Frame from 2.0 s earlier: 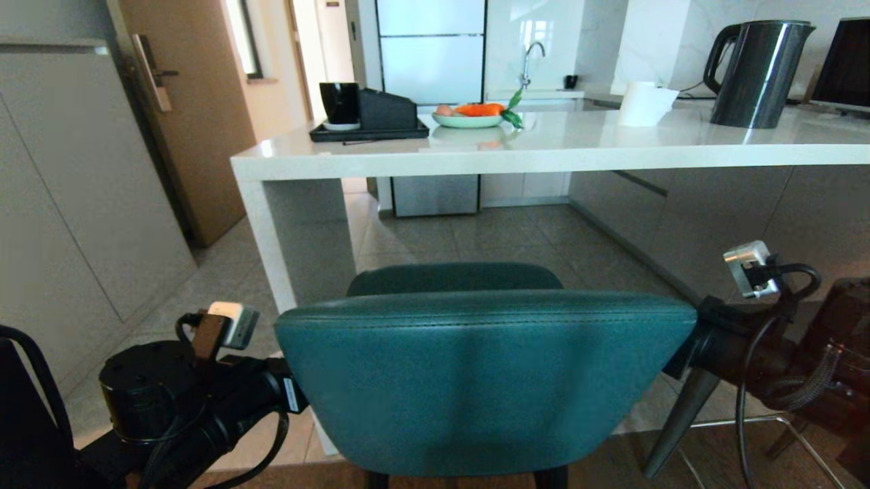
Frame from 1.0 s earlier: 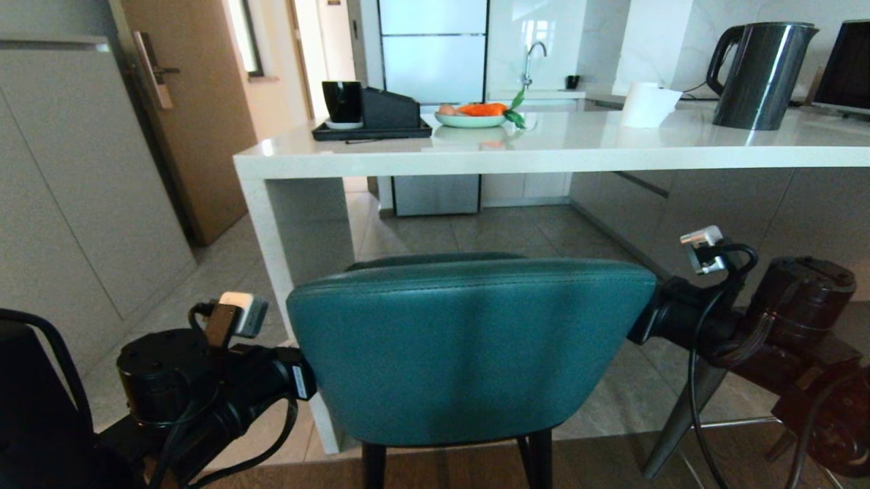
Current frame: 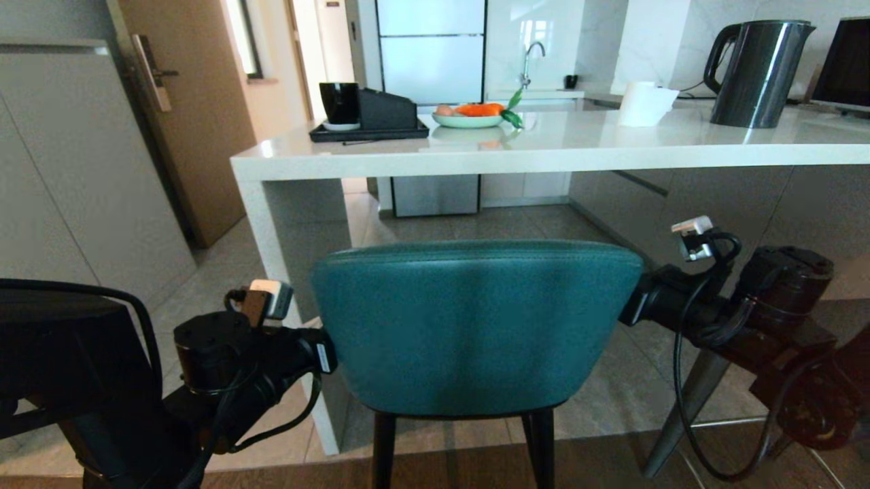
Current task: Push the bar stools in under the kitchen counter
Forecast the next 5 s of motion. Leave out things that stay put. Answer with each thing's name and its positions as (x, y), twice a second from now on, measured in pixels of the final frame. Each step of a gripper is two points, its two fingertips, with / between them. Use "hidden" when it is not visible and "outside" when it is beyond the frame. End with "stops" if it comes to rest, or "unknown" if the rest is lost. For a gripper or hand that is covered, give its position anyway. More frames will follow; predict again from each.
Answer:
dark grey bar stool: (788, 401) (789, 402) (805, 414) (823, 447) (836, 458) stops
robot's left gripper: (345, 316)/(346, 316) (344, 316)/(346, 317) (344, 317)/(346, 317) (344, 318)/(346, 318) (344, 320)/(346, 321) (330, 347)/(332, 347) (305, 353)/(307, 354) (277, 348)/(279, 348) (239, 327)/(242, 327) (205, 310)/(207, 310) (122, 268)/(124, 268)
robot's right gripper: (576, 267)/(577, 266) (572, 266)/(574, 265) (571, 267)/(573, 266) (572, 267)/(573, 266) (572, 271)/(573, 271) (583, 287)/(584, 286) (616, 280)/(618, 279) (599, 277)/(600, 276) (580, 271)/(581, 271) (579, 272)/(580, 271) (663, 242)/(665, 241)

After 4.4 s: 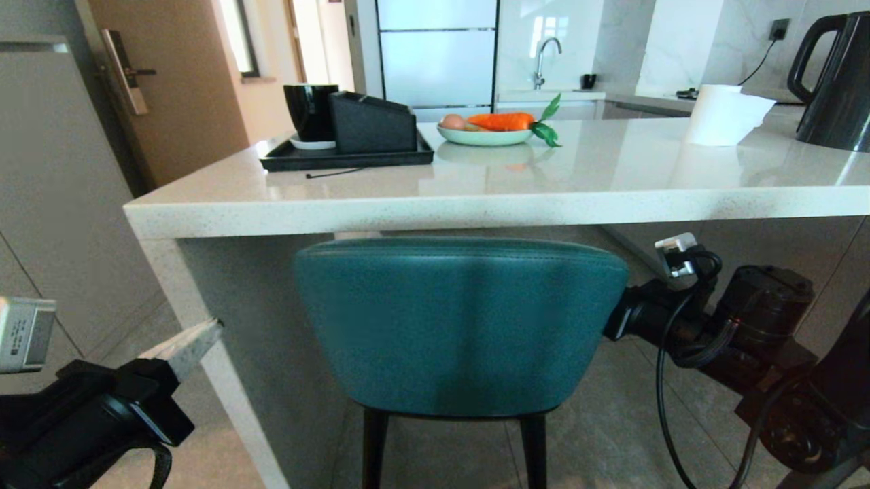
teal bar stool: (458, 344) (459, 345) (459, 345) (459, 345) (458, 345) (458, 345) (458, 345) (458, 344) (453, 322) (449, 300) (443, 288)
dark grey bar stool: (836, 458) (836, 458) (836, 458) (836, 458) (836, 458) (836, 458) (836, 458) (835, 456) (814, 428) (793, 400) (785, 389)
robot's left gripper: (214, 316)/(217, 316) (138, 271)/(140, 271) (36, 265)/(38, 265) outside outside outside outside outside stops
robot's right gripper: (575, 273)/(576, 272) (645, 249)/(646, 249) (734, 244)/(735, 244) outside outside outside outside stops

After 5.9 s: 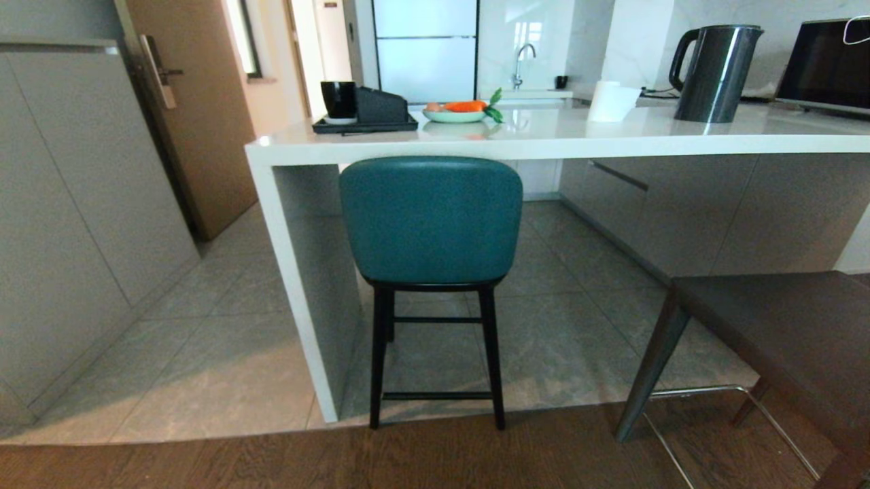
teal bar stool: (432, 266) (392, 266) (353, 266) (314, 265) (287, 265) (290, 258) (293, 248) (275, 247) (244, 247) (212, 247) (190, 247)
dark grey bar stool: (772, 372) (754, 375) (733, 378) (711, 382) (695, 384) (685, 371) (671, 354) (649, 353) (593, 355) (522, 357) (464, 358)

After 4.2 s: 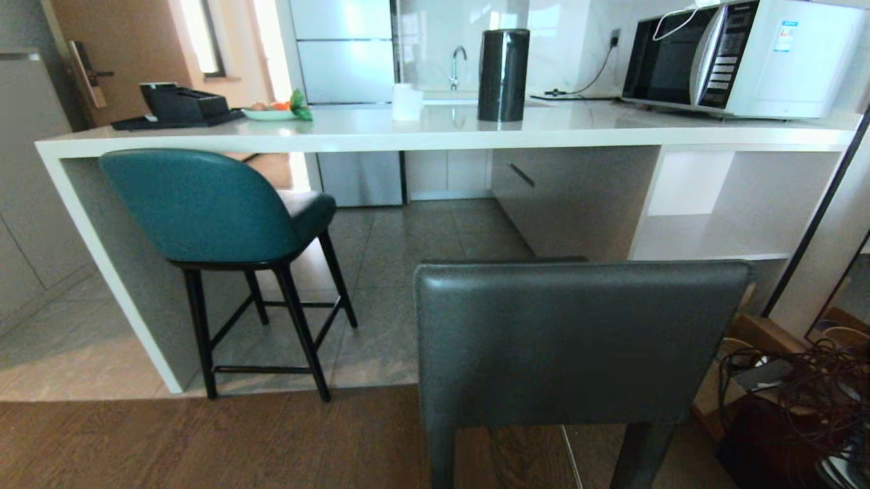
teal bar stool: (231, 247) (200, 247) (183, 247) (183, 247) (183, 247) (183, 247) (182, 246) (181, 245) (181, 244) (181, 244) (176, 250)
dark grey bar stool: (571, 356) (492, 357) (446, 359) stops
robot's left gripper: outside outside outside outside outside (50, 375)/(53, 376) (235, 308)/(237, 309) (276, 323)/(278, 323) (304, 323)/(306, 323) (311, 326)/(313, 326) (311, 326)/(312, 326)
robot's right gripper: outside outside outside outside outside (843, 338)/(845, 337) (709, 301)/(711, 301) (649, 299)/(651, 299) (599, 306)/(601, 305) (576, 295)/(578, 295) (564, 297)/(566, 297)

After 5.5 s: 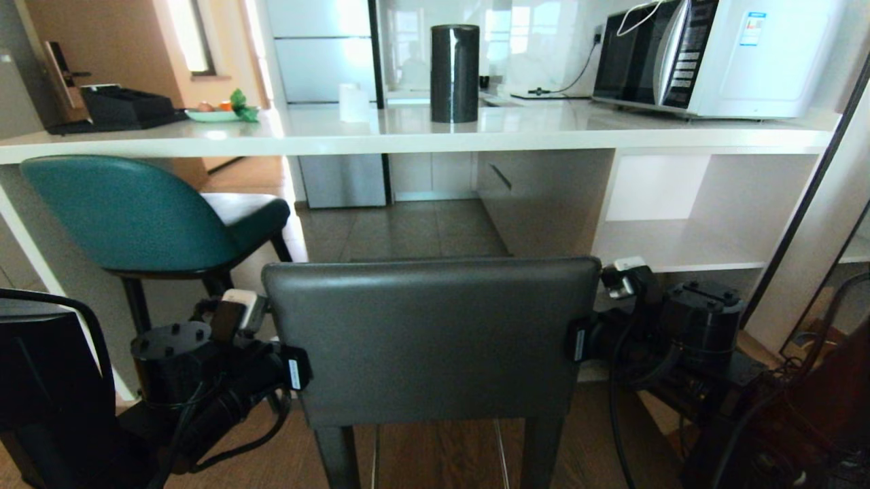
teal bar stool: (169, 258) (149, 279) (139, 291) stops
dark grey bar stool: (432, 355) (426, 343) (427, 327) (434, 353) (441, 376) (448, 381) (455, 386) (451, 380) (472, 366) (487, 360) (487, 360)
robot's left gripper: (311, 324)/(313, 325) (312, 320)/(314, 320) (315, 321)/(317, 322) (311, 332)/(313, 332) (301, 364)/(303, 365) (315, 372)/(317, 373) (319, 377)/(321, 378) (325, 387)/(327, 388) (332, 365)/(333, 365) (317, 358)/(318, 358) (326, 365)/(327, 366)
robot's right gripper: (558, 299)/(559, 298) (553, 290)/(554, 290) (554, 297)/(556, 297) (554, 311)/(556, 310) (577, 339)/(579, 338) (602, 382)/(604, 381) (603, 381)/(605, 380) (568, 345)/(570, 344) (577, 363)/(578, 362) (578, 359)/(580, 358) (654, 337)/(656, 337)

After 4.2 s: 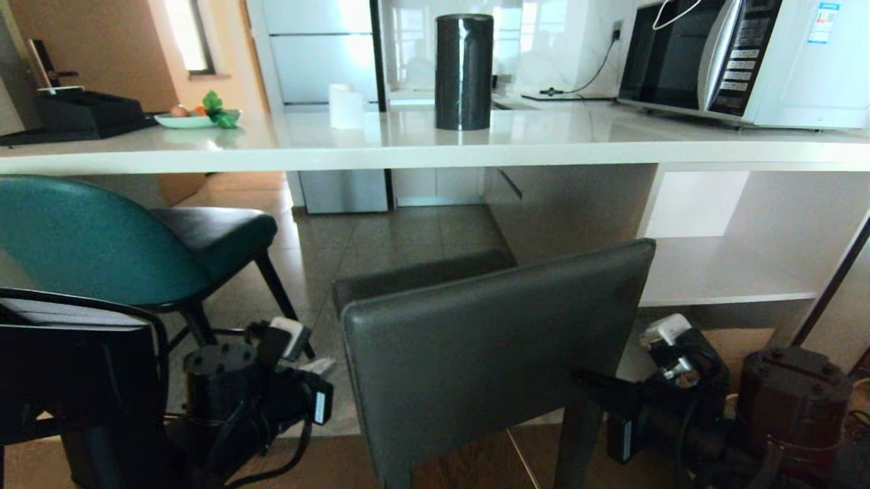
dark grey bar stool: (487, 360) (487, 360) (487, 360) (487, 360) (483, 358) (478, 355) (474, 351) (473, 347) (487, 341) (491, 336) (470, 333)
robot's left gripper: (325, 352)/(327, 352) (316, 365)/(318, 365) (330, 365)/(332, 366) (336, 375)/(339, 376) (350, 356)/(353, 356) (345, 341)/(347, 341) (337, 330)/(339, 330) (365, 367)/(367, 367) (394, 346)/(397, 347) (398, 332)/(400, 332) (348, 319)/(350, 319)
robot's right gripper: (575, 363)/(577, 362) (602, 356)/(604, 355) (667, 309)/(669, 309) (623, 270)/(625, 269) (585, 277)/(586, 276) (577, 291)/(578, 290) (572, 303)/(574, 302) (571, 309)/(573, 308) (582, 312)/(583, 311) (587, 325)/(588, 325) (577, 357)/(579, 356)

